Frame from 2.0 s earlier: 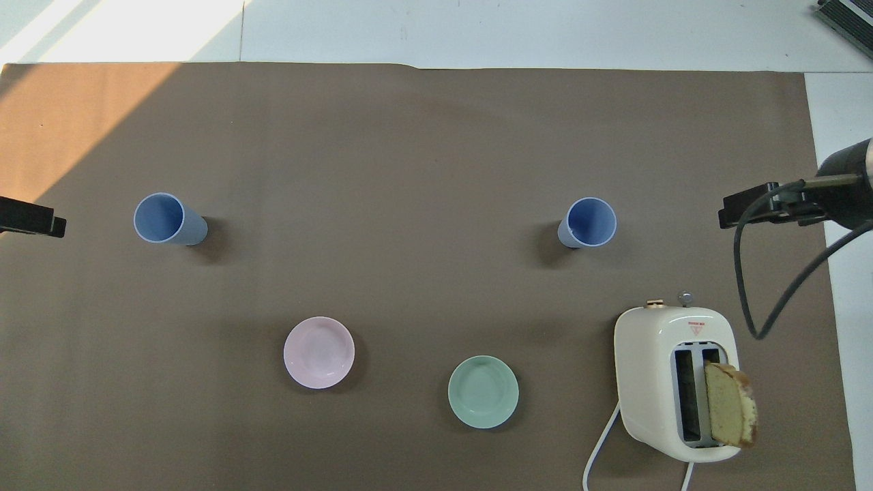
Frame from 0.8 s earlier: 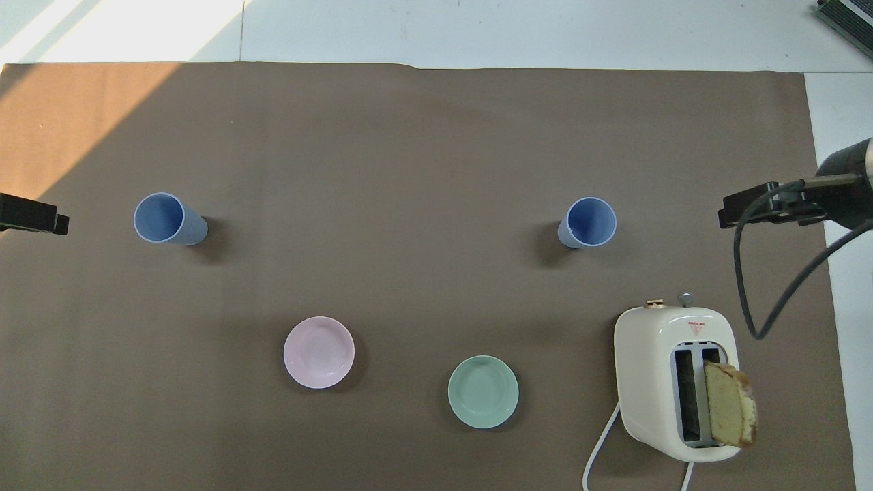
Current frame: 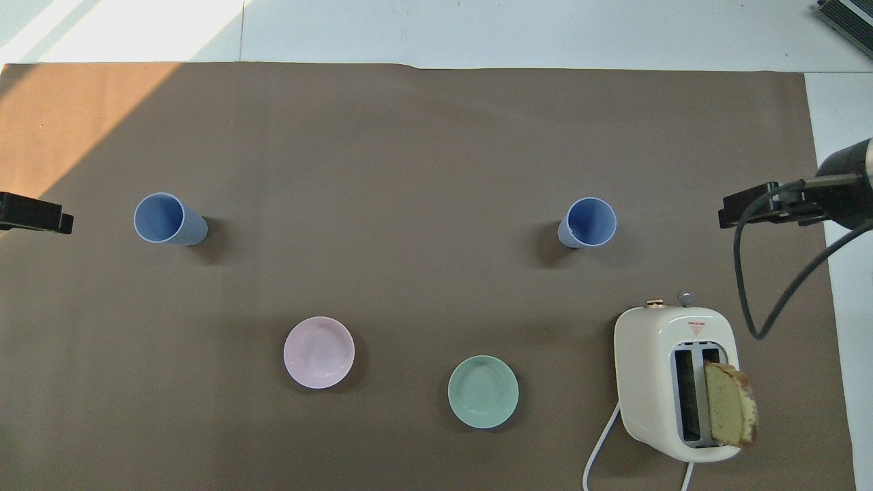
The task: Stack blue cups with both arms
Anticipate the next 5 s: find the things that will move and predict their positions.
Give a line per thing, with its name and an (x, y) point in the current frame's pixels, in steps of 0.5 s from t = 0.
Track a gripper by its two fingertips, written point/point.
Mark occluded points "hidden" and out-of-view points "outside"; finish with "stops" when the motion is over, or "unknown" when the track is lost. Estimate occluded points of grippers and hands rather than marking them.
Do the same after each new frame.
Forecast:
blue cup: (169, 220) (169, 220) (169, 220) (169, 220) (169, 220) (169, 220) (169, 220) (169, 220) (173, 225) (191, 211) (301, 214)
robot's left gripper: (63, 223)/outside (63, 223)/outside (63, 222)/outside (64, 221)/outside (79, 216)/(6, 212) (115, 207)/(50, 204) (153, 207)/(97, 204) (160, 221)/(116, 218) (151, 224)/(145, 224) (169, 209)/(167, 209) (281, 214)/(278, 214)

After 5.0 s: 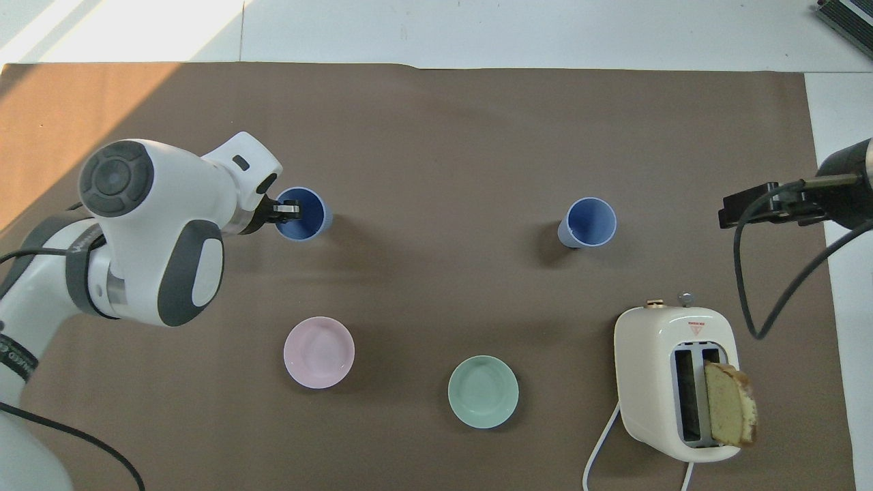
blue cup: (303, 214) (361, 226) (384, 230) stops
blue cup: (588, 222) (588, 222) (588, 222) (588, 222) (588, 222) (588, 222) (588, 222) (579, 218) (563, 204) (515, 199) (426, 195)
robot's left gripper: (282, 214)/(280, 214) (346, 227)/(343, 228) (372, 240)/(362, 242) (363, 224)/(313, 233) (243, 216)/(185, 221) (151, 216)/(90, 215) (37, 207)/outside (5, 217)/outside (9, 223)/outside stops
robot's right gripper: (798, 216)/(725, 219) (798, 216)/(725, 219) (798, 216)/(725, 219) (785, 212)/(714, 215) (693, 218)/(638, 220) (649, 214)/(600, 214) (629, 220)/(597, 220) (602, 218)/(599, 218) (588, 207)/(586, 206) (538, 206)/(535, 205) (453, 206)/(451, 205)

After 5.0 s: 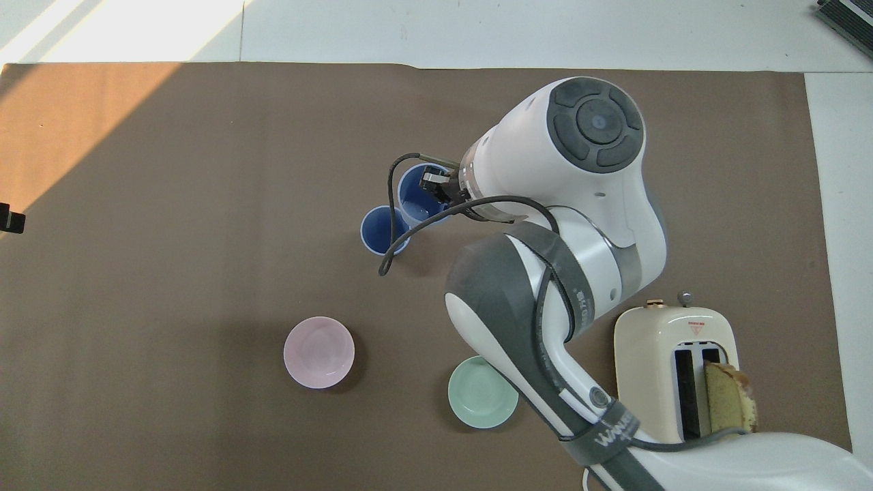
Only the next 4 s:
blue cup: (424, 195) (387, 202) (386, 205) (386, 215) (385, 229) stops
robot's right gripper: (452, 206)/(450, 205) (416, 213)/(414, 212) (415, 216)/(413, 214) (415, 224)/(412, 223) (437, 231)/(396, 214) (562, 200)/(503, 184) (698, 198)/(629, 198) (758, 201)/(688, 200) (742, 225)/(671, 227)

